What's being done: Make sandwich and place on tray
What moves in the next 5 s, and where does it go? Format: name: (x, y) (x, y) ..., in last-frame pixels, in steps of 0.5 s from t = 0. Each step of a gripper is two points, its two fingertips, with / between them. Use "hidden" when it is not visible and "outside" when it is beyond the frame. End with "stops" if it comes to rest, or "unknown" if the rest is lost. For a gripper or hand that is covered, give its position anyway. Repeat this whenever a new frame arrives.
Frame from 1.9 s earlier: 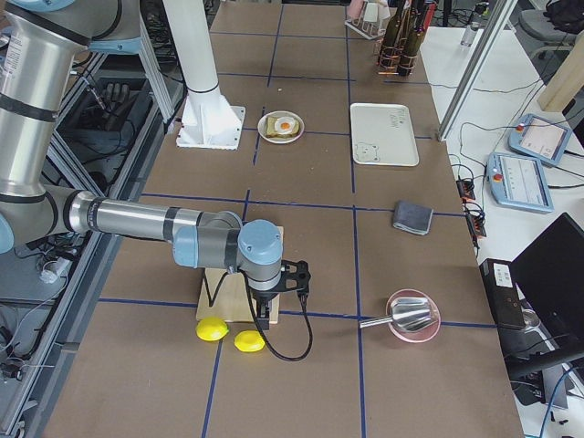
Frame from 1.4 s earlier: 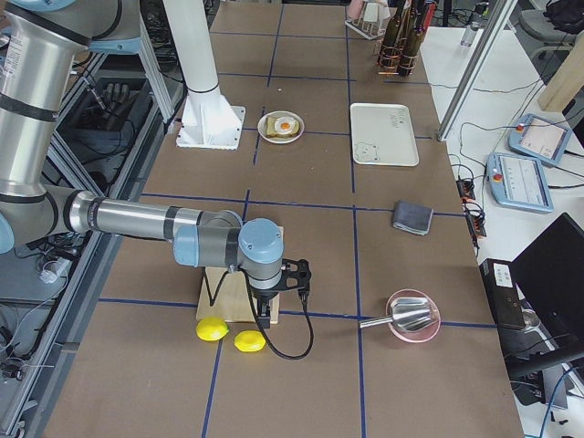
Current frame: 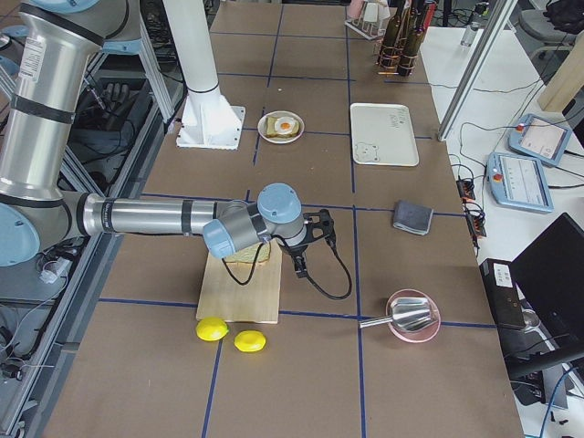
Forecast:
plain bread slice: (247, 252) (247, 252) (247, 252) (247, 252) (247, 252) (247, 252) (247, 252) (249, 236) hidden hidden hidden
robot's right gripper: (298, 246)/(304, 273) (281, 238)/(282, 266) (269, 246)/(268, 273) (264, 244)/(265, 267) (261, 246)/(261, 267) (257, 256)/(257, 261) (255, 258)/(255, 258) (257, 239)/(257, 239) (274, 198)/(274, 199) (309, 144)/(309, 144) (304, 113)/(304, 114)

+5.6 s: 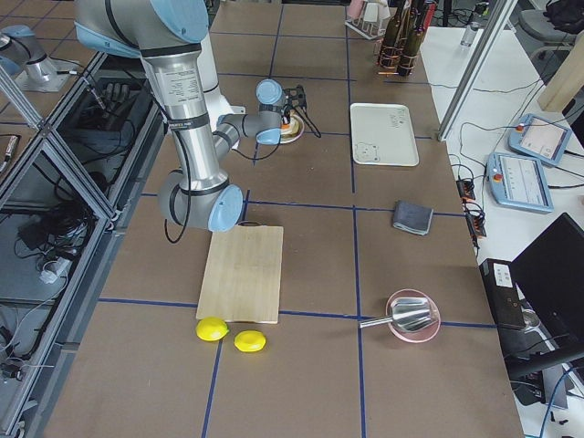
robot's left gripper: outside outside outside outside outside outside outside outside outside (349, 15)/(339, 19) (327, 50)/(320, 53)
robot's right gripper: (288, 113)/(288, 114) (290, 116)/(290, 116) (291, 122)/(291, 123) (293, 125)/(293, 127) (301, 118)/(303, 135) (320, 130)/(322, 149) (333, 160)/(340, 178) (322, 222)/(330, 246) (286, 275)/(287, 305) (278, 285)/(277, 317) (279, 286)/(278, 318)

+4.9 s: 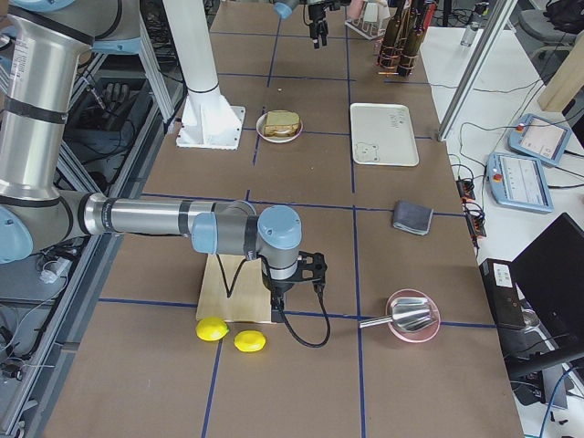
plain bread slice: (282, 120) (282, 120) (282, 120) (282, 120) (281, 121) (279, 121) (297, 112) (316, 106) (345, 112) (374, 119) (390, 123)
round white plate: (280, 127) (280, 127) (280, 127) (280, 127) (280, 127) (279, 127) (296, 119) (315, 113) (343, 119) (371, 125) (386, 129)
bread slice with fried egg: (282, 127) (282, 127) (282, 127) (282, 127) (281, 127) (279, 127) (297, 118) (317, 112) (345, 118) (372, 124) (387, 128)
robot's left gripper: (330, 45)/(322, 48) (315, 68)/(311, 72) (301, 93)/(299, 97) (291, 108)/(290, 110) (286, 113)/(285, 115) (284, 115)/(284, 115) (290, 111)/(290, 111) (313, 101)/(314, 101) (353, 104)/(353, 104) (377, 110)/(377, 110) (379, 110)/(382, 112)

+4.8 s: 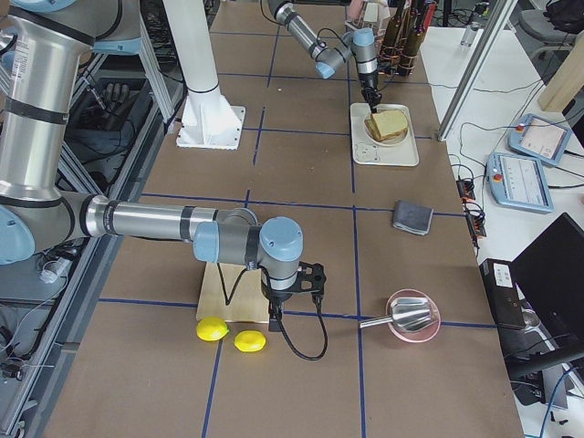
robot's left gripper: (379, 112)/(380, 113) (377, 97)/(382, 101) (358, 56)/(360, 63) (353, 9)/(349, 19) outside outside outside outside outside stops

